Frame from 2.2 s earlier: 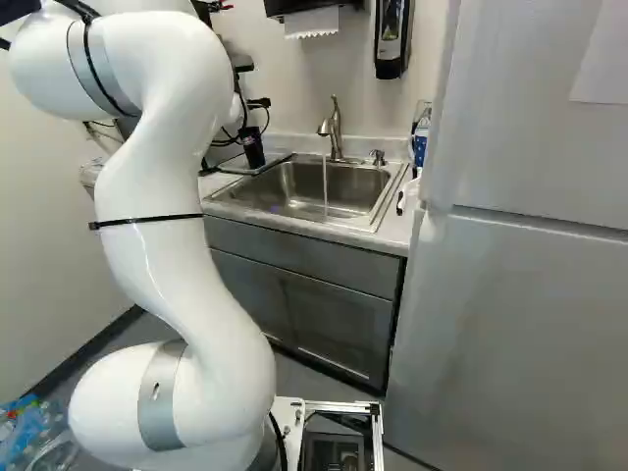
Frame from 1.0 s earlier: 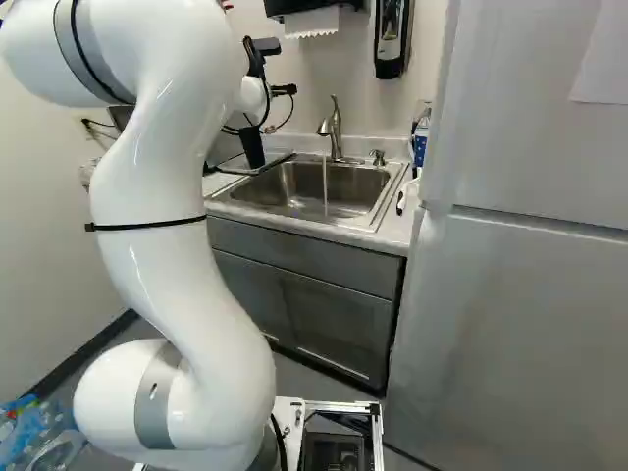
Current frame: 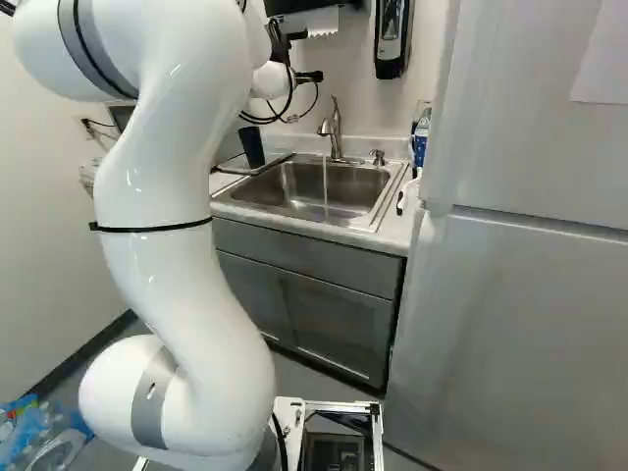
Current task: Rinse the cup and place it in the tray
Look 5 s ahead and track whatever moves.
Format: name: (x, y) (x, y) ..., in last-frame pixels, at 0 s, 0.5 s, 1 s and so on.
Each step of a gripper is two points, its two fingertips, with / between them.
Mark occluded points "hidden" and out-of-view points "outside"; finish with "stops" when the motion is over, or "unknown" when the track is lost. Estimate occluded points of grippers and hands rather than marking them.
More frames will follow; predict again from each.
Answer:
black robot gripper: (283, 77)/(322, 77) (294, 78)/(333, 78) (299, 82)/(337, 83) (299, 86)/(337, 87) (298, 88)/(337, 89) (297, 91)/(337, 92) (297, 94)/(337, 95) (297, 96)/(339, 97) (300, 101)/(343, 101) (301, 114)/(346, 111) (300, 128)/(346, 124)

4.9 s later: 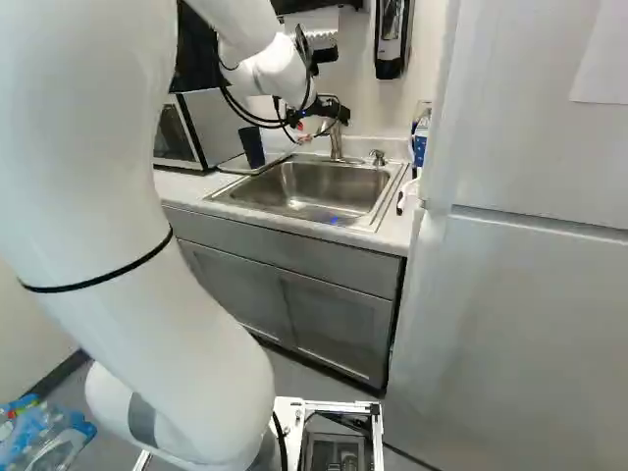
metal faucet lever handle: (334, 110) (334, 110) (334, 110) (334, 110) (338, 110) (341, 110) (352, 109) (365, 108) (355, 107) (340, 107) (324, 106)
black robot gripper: (300, 127)/(346, 123) (298, 133)/(345, 131) (295, 139)/(343, 140) (293, 144)/(341, 147) stops

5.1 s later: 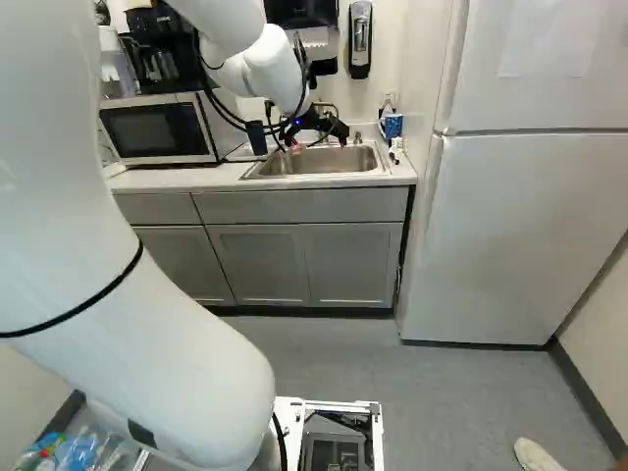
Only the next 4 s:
black robot gripper: (293, 144)/(341, 147) (293, 144)/(341, 147) (293, 147)/(341, 149) (292, 154)/(340, 154) (288, 166)/(336, 163) (284, 181)/(330, 178) (279, 197)/(325, 195) (275, 212)/(319, 212) (272, 222)/(316, 222)

